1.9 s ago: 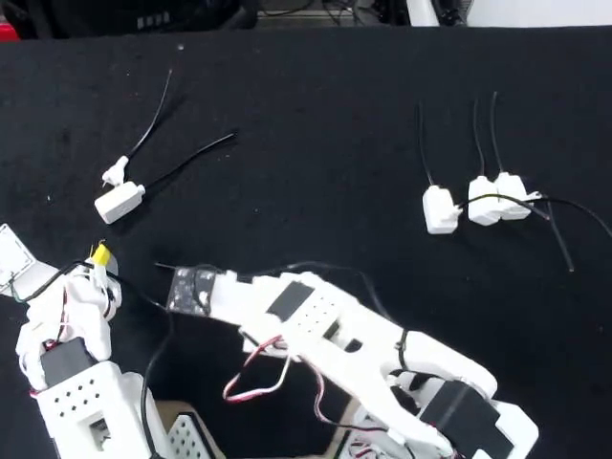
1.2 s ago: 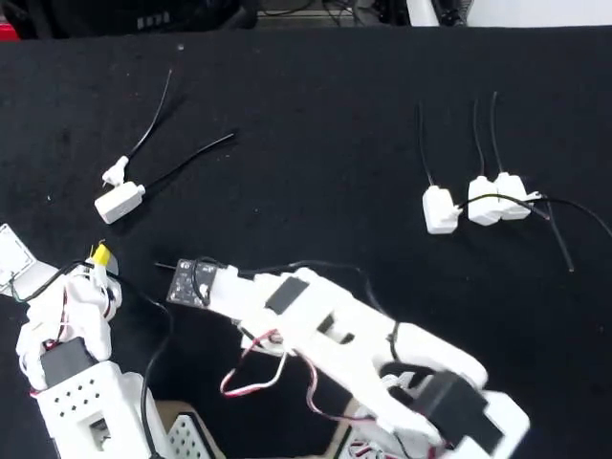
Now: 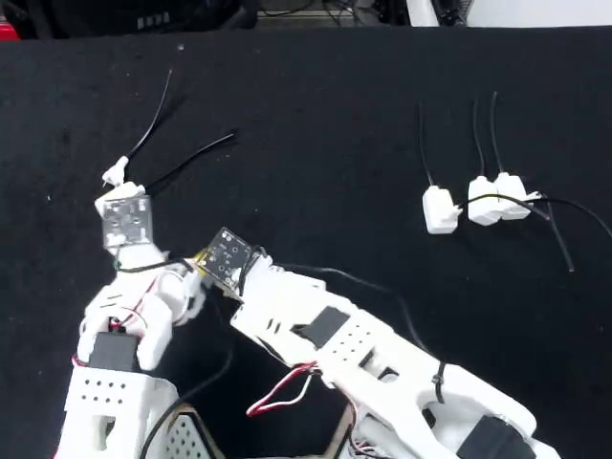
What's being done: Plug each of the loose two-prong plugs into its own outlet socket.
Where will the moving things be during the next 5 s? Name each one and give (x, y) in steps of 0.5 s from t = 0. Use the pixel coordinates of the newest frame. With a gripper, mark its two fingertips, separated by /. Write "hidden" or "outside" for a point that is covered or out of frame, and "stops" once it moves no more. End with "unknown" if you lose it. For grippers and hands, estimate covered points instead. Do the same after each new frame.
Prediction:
left gripper: (212, 248)/(204, 249) (222, 252)/(215, 252) (232, 255)/(226, 256) (232, 255)/(226, 256) (224, 252)/(217, 252) (211, 248)/(203, 245) (203, 250)/(195, 247) (200, 266)/(191, 265) (195, 288)/(186, 286) (194, 303)/(185, 301) (194, 305)/(185, 303)
right gripper: (251, 294)/(244, 306) (253, 295)/(245, 307) (255, 296)/(247, 309) (260, 298)/(252, 311) (270, 294)/(260, 306) (282, 285)/(272, 297) (296, 276)/(285, 288) (315, 265)/(301, 275) (318, 263)/(304, 273) (329, 258)/(312, 267) (335, 253)/(317, 261)

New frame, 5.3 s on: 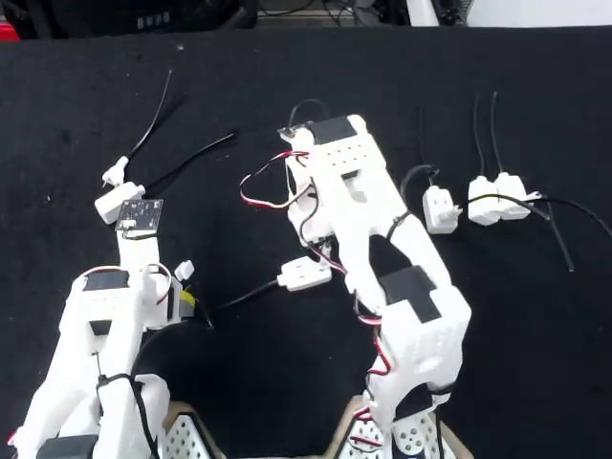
white outlet socket with black cord: (305, 273) (305, 273) (305, 273) (305, 274) (305, 275) (303, 274) (293, 271) stops
white two-prong plug with black cord: (324, 254) (324, 254) (324, 254) (324, 255) (324, 259) (320, 260) (308, 260) (311, 265) hidden hidden hidden
left gripper: (194, 305)/(185, 303) (194, 305)/(185, 303) (194, 305)/(185, 303) (194, 305)/(185, 303) (194, 305)/(185, 303) (194, 305)/(185, 303) (189, 302)/(180, 300) (164, 288)/(156, 288) (149, 288)/(141, 289) (141, 289)/(132, 290) (141, 289)/(132, 290)
right gripper: (334, 250)/(316, 257) (334, 250)/(316, 257) (334, 251)/(316, 258) (334, 251)/(316, 259) (334, 255)/(315, 263) (331, 256)/(311, 264) (316, 233)/(292, 245) (304, 177)/(278, 200) (293, 227)/(286, 259) (288, 255)/(296, 292) (288, 254)/(299, 288)

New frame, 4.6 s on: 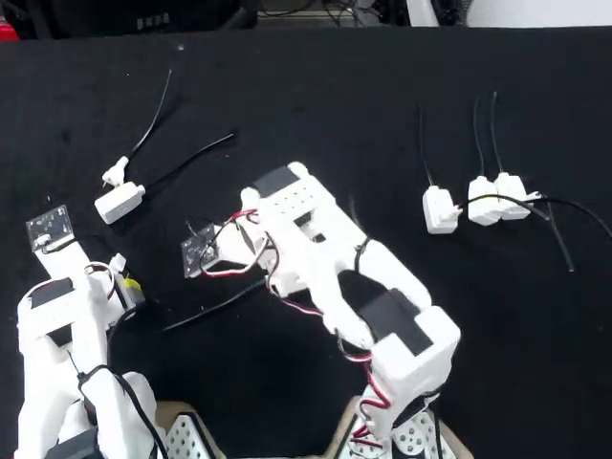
white outlet socket with black cord: (293, 271) (293, 271) (293, 271) (368, 218) (409, 196) (406, 185) (398, 200) stops
white outlet socket with black cord: (120, 202) (120, 202) (120, 202) (120, 202) (120, 202) (120, 202) (120, 202) (120, 202) (120, 202) (127, 208) (135, 216)
white socket and plug pair: (441, 209) (441, 209) (441, 209) hidden (443, 209) (452, 208) stops
left gripper: (141, 289)/(132, 290) (141, 289)/(132, 290) (141, 289)/(132, 290) (141, 289)/(132, 290) (141, 289)/(132, 290) (141, 289)/(132, 290) (141, 289)/(132, 290) (139, 280)/(130, 281) (120, 236)/(111, 237) (125, 207)/(111, 211) (138, 191)/(117, 197)
right gripper: (289, 254)/(298, 291) (288, 254)/(299, 287) (290, 255)/(300, 285) (384, 207)/(359, 227) (427, 192)/(398, 203) (427, 179)/(396, 187) (426, 131)/(387, 139) (364, 197)/(333, 212) (333, 252)/(313, 264) (321, 264)/(305, 276) (315, 267)/(299, 278)

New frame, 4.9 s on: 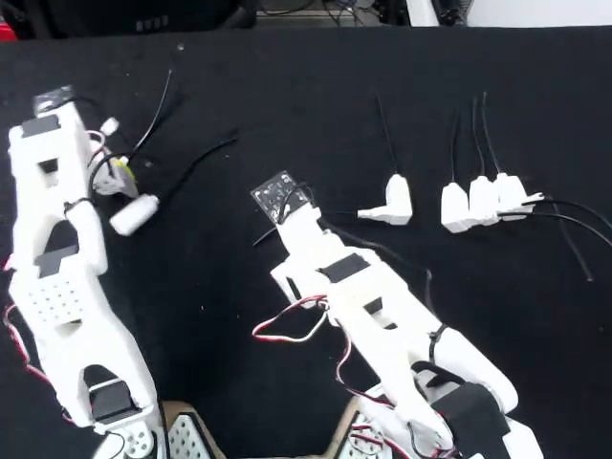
white outlet socket with black cord: (134, 214) (140, 223) (145, 228) (145, 228) (145, 226) (149, 269) (157, 288) (166, 297) (174, 307) (222, 309) (241, 310)
left gripper: (135, 187)/(117, 195) (152, 207)/(118, 206) (163, 223)/(122, 215) (163, 234)/(128, 221) (165, 229)/(134, 217) (175, 266)/(135, 259) (169, 284)/(123, 278) (160, 293)/(107, 288) (150, 302)/(92, 298) (205, 321)/(152, 308) (215, 272)/(189, 261)
right gripper: (315, 267)/(299, 278) (315, 267)/(299, 278) (315, 267)/(299, 278) (315, 267)/(299, 278) (315, 267)/(299, 278) (315, 267)/(299, 278) (315, 267)/(299, 278) (315, 267)/(299, 278) (315, 267)/(299, 278) (341, 257)/(324, 266) (352, 253)/(334, 261)

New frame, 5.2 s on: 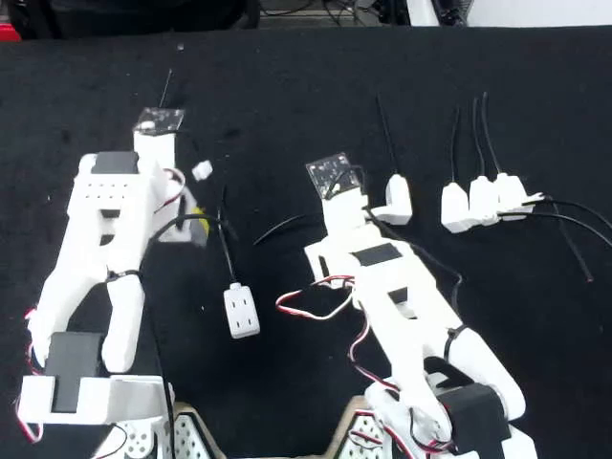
white outlet socket with black cord: (241, 310) (241, 310) (238, 312) (233, 315) (233, 314) (244, 292) (248, 283) stops
left gripper: (208, 234)/(197, 228) (251, 234)/(205, 237) (210, 257)/(161, 262) (182, 295)/(133, 298) (201, 329)/(156, 312) (232, 307)/(209, 295) (206, 262)/(195, 255) (159, 213)/(128, 208) (139, 190)/(102, 184) (132, 181)/(107, 173) (133, 181)/(108, 172)

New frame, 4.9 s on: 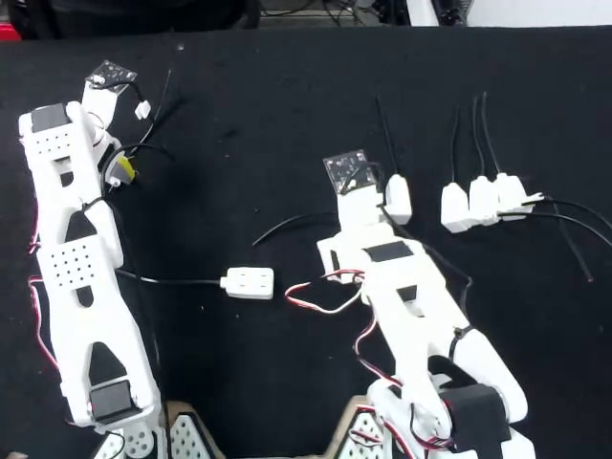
white two-prong plug with black cord: (116, 175) (117, 175) (124, 180) (156, 209) (188, 239) (210, 264) (191, 273) (177, 281) hidden hidden hidden
left gripper: (133, 181)/(108, 172) (133, 181)/(109, 172) (135, 184)/(114, 175) (168, 213)/(147, 204) (200, 242)/(180, 233) (223, 267)/(203, 258) (203, 275)/(183, 268) (171, 282)/(150, 278) (89, 286)/(64, 292) (63, 289)/(42, 295) (58, 291)/(40, 295)
right gripper: (364, 251)/(346, 257) (364, 251)/(346, 257) (364, 251)/(346, 257) (364, 251)/(346, 257) (364, 251)/(346, 257) (362, 250)/(344, 257) (352, 246)/(334, 254) (327, 249)/(311, 259) (241, 280)/(237, 297) (198, 277)/(198, 300) (183, 273)/(186, 301)

